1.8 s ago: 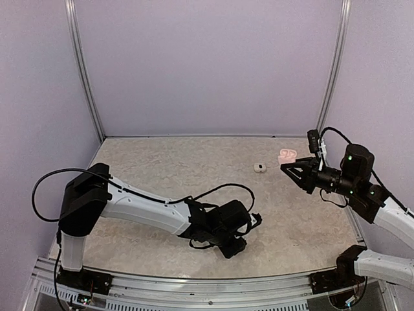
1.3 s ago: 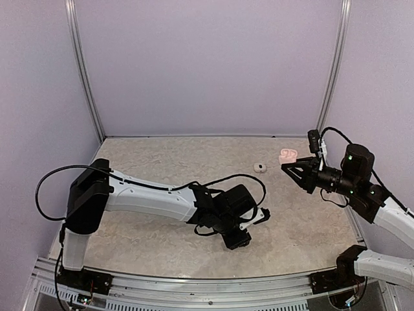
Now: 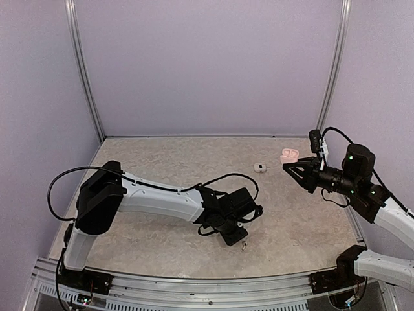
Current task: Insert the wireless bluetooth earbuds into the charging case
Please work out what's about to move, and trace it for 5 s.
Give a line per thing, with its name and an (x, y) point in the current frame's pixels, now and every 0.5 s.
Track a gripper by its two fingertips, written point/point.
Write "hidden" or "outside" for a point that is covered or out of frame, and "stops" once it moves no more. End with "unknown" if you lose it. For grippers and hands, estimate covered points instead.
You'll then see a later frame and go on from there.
pink charging case: (289, 156) (290, 156) (290, 156) (290, 156) (289, 157) (286, 158) (283, 159) (283, 159) (282, 159) (278, 161) (269, 167)
pink earbud: (245, 246) (245, 246) hidden hidden hidden hidden hidden hidden hidden hidden (232, 153)
robot's left gripper: (232, 227)/(240, 238) (237, 221)/(245, 231) (246, 235)/(253, 243) (240, 241)/(245, 246) (230, 242)/(233, 246) (200, 243)/(204, 249) (201, 241)/(207, 248) (202, 244)/(205, 249) (202, 238)/(205, 241) (220, 186)/(223, 189) (233, 155)/(236, 159)
robot's right gripper: (285, 165)/(287, 163) (285, 165)/(288, 163) (286, 165)/(289, 163) (286, 165)/(289, 163) (285, 166)/(288, 164) (281, 167)/(283, 165) (279, 168)/(282, 166) (279, 168)/(282, 166) (279, 168)/(281, 166) (276, 169)/(277, 166) (266, 178)/(266, 172)

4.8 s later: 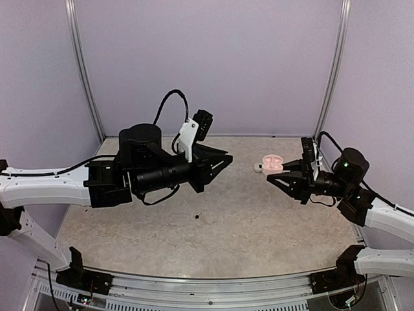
pink charging case: (272, 165) (262, 170) (259, 166) (258, 164) (256, 165) (257, 164) (257, 163) (255, 162) (254, 163) (254, 163) (258, 161)
pink earbud: (228, 154) (241, 152) (252, 163) (253, 160) (253, 157) (254, 157) (255, 157) (252, 161) (250, 164) (251, 165) (255, 164)
robot's left gripper: (227, 155)/(231, 159) (242, 152)/(245, 156) (251, 164)/(254, 168) (251, 162)/(255, 165) (252, 155)/(256, 158) (252, 158)/(256, 161) (254, 158)/(257, 161) (248, 156)/(257, 161) (243, 157)/(259, 166) (221, 149)/(236, 159) (193, 169)/(207, 174)
robot's right gripper: (268, 177)/(268, 171) (257, 184)/(258, 177) (253, 179)/(254, 172) (251, 175)/(253, 168) (249, 176)/(251, 169) (250, 176)/(252, 169) (250, 174)/(252, 167) (249, 174)/(251, 168) (249, 175)/(251, 169) (249, 175)/(252, 169) (254, 173)/(256, 168)

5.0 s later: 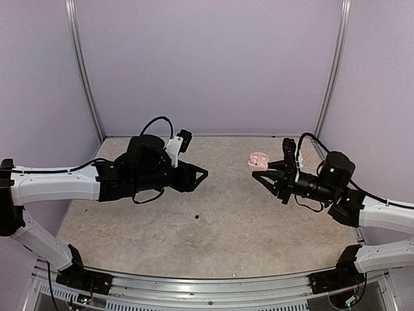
pink charging case: (258, 161) (259, 164) (260, 164) (261, 164) (261, 165) (257, 172) (251, 180) (249, 183) (250, 181) (252, 179) (256, 175)
pink earbud: (255, 164) (256, 166) (257, 166) (258, 166) (258, 167) (253, 174) (248, 182) (246, 185) (247, 182) (249, 180) (253, 177)
pink earbud: (198, 215) (198, 215) (198, 215) (199, 215) (201, 215) (203, 209) (202, 205) (199, 205) hidden (206, 229) (206, 228)
robot's left gripper: (193, 169)/(207, 174) (183, 207)/(193, 211) (191, 214)/(198, 217) (195, 216)/(199, 218) (197, 216)/(199, 217) (195, 208)/(196, 209) (198, 197)/(198, 197) (194, 228)/(194, 228) (197, 223)/(200, 229) (186, 212)/(192, 218) (199, 236)/(201, 239)
robot's right gripper: (254, 173)/(256, 168) (254, 174)/(256, 170) (256, 174)/(258, 169) (256, 175)/(258, 170) (257, 176)/(259, 171) (256, 178)/(258, 173) (248, 193)/(250, 188) (247, 193)/(250, 188) (249, 191)/(251, 186) (250, 189)/(252, 185) (253, 185)/(256, 180)

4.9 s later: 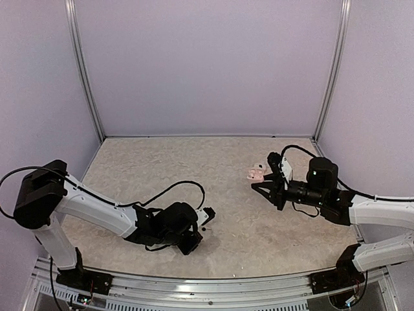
pink charging case: (256, 176) (257, 174) (258, 173) (260, 173) (261, 172) (260, 173) (258, 172) (255, 159) (250, 154) (247, 152) (246, 151)
pink earbud: (252, 177) (254, 176) (255, 175) (256, 174) (257, 174) (257, 174) (255, 173) (252, 161) (246, 155) hidden hidden
pink earbud: (206, 229) (208, 225) (208, 220) hidden hidden hidden hidden hidden (243, 146) stops
robot's left gripper: (199, 235)/(201, 238) (204, 224)/(205, 226) (200, 213)/(205, 218) (211, 202)/(219, 208) (206, 215)/(212, 219) (202, 221)/(205, 223) (204, 209)/(206, 211) (229, 154)/(231, 155) (241, 147)/(243, 148) stops
robot's right gripper: (253, 185)/(256, 180) (255, 184)/(257, 180) (256, 183)/(259, 179) (257, 184)/(260, 180) (258, 183)/(261, 179) (258, 183)/(261, 179) (256, 183)/(258, 178) (250, 169)/(253, 164) (243, 164)/(246, 159) (238, 160)/(242, 155) (237, 162)/(241, 157)

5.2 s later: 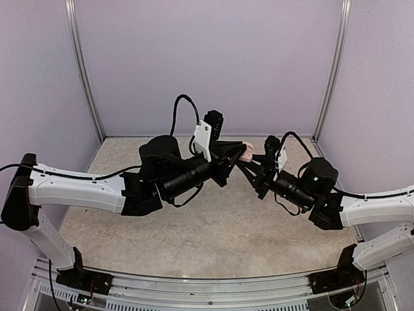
pink charging case: (245, 152) (246, 152) (246, 151) (246, 153) (244, 162) (239, 174) (237, 179) (236, 181) (235, 185) (232, 188) (232, 189)
pink earbud: hidden hidden hidden (243, 154) (241, 162) (237, 173) hidden hidden hidden hidden hidden
pink earbud: (246, 146) (246, 149) (246, 151) (247, 155) (245, 163) (240, 175) hidden hidden hidden hidden hidden
robot's left gripper: (242, 145)/(245, 147) (242, 148)/(245, 150) (238, 148)/(246, 152) (228, 154)/(243, 167) (218, 145)/(229, 154) (229, 159)/(236, 169) (231, 173)/(237, 180) (231, 176)/(237, 183) (233, 179)/(238, 186) (235, 185)/(238, 193) (237, 183)/(241, 196)
robot's right gripper: (237, 162)/(241, 157) (238, 161)/(242, 156) (239, 160)/(243, 156) (240, 161)/(244, 157) (240, 172)/(243, 167) (234, 186)/(237, 180) (232, 191)/(235, 185) (232, 193)/(234, 187) (231, 196)/(233, 191) (229, 202)/(231, 196) (229, 202)/(230, 196)

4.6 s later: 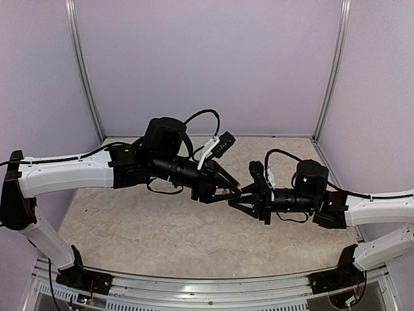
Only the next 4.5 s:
robot's left gripper: (237, 185)/(240, 195) (234, 178)/(238, 193) (218, 166)/(224, 181) (217, 175)/(224, 199) (228, 184)/(230, 211) (225, 180)/(229, 212) (215, 171)/(224, 206) (227, 180)/(232, 211) (229, 184)/(232, 207) (229, 187)/(232, 205)

